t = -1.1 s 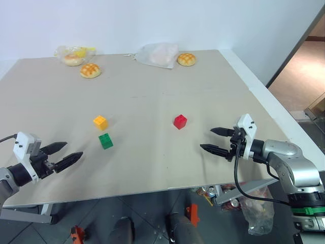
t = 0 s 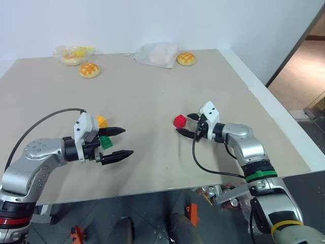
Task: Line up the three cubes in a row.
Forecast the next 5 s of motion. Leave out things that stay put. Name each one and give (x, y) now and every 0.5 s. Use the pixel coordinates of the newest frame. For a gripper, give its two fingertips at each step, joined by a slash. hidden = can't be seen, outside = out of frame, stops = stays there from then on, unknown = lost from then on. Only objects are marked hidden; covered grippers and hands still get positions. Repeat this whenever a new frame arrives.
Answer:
red cube: (180, 121) (181, 123) (185, 131) (189, 143) (181, 145) (181, 146) stops
green cube: (106, 141) (106, 141) (106, 141) (105, 141) (104, 142) (102, 142) (102, 143) (103, 142) (107, 142) (120, 141) (148, 140)
left gripper: (126, 130)/(134, 151) (128, 131)/(136, 151) (126, 130)/(135, 150) (123, 133)/(131, 153) (121, 136)/(128, 157) (102, 142)/(111, 159) (86, 147)/(98, 161) (93, 142)/(104, 155) (106, 136)/(115, 148) (123, 137)/(128, 146) (151, 135)/(154, 146)
right gripper: (186, 115)/(176, 129) (182, 119)/(174, 130) (184, 126)/(179, 135) (187, 137)/(185, 149) (179, 139)/(178, 151) (193, 127)/(192, 145) (199, 118)/(198, 140) (183, 120)/(181, 144) (184, 124)/(180, 147) (190, 124)/(185, 146) (206, 125)/(197, 144)

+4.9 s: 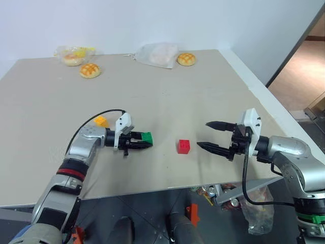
green cube: (147, 139) (155, 144) (155, 148) (154, 148) (154, 148) (156, 148) stops
yellow cube: (101, 122) (101, 122) (101, 122) (99, 123) (100, 123) (102, 121) (101, 122) (114, 127) (124, 145) (137, 149) (137, 150)
left gripper: (150, 134)/(153, 145) (158, 139)/(160, 150) (157, 141)/(159, 156) (138, 140)/(142, 157) (89, 127)/(100, 139) (82, 128)/(95, 135) (95, 120)/(108, 127) (114, 124)/(119, 131) (124, 141)/(126, 150) (137, 145)/(139, 155) (137, 145)/(138, 155)
right gripper: (205, 124)/(197, 143) (210, 129)/(200, 147) (210, 128)/(200, 145) (207, 123)/(197, 141) (193, 117)/(185, 137) (180, 113)/(172, 134) (180, 113)/(171, 134) (183, 113)/(174, 133) (190, 116)/(182, 137) stops

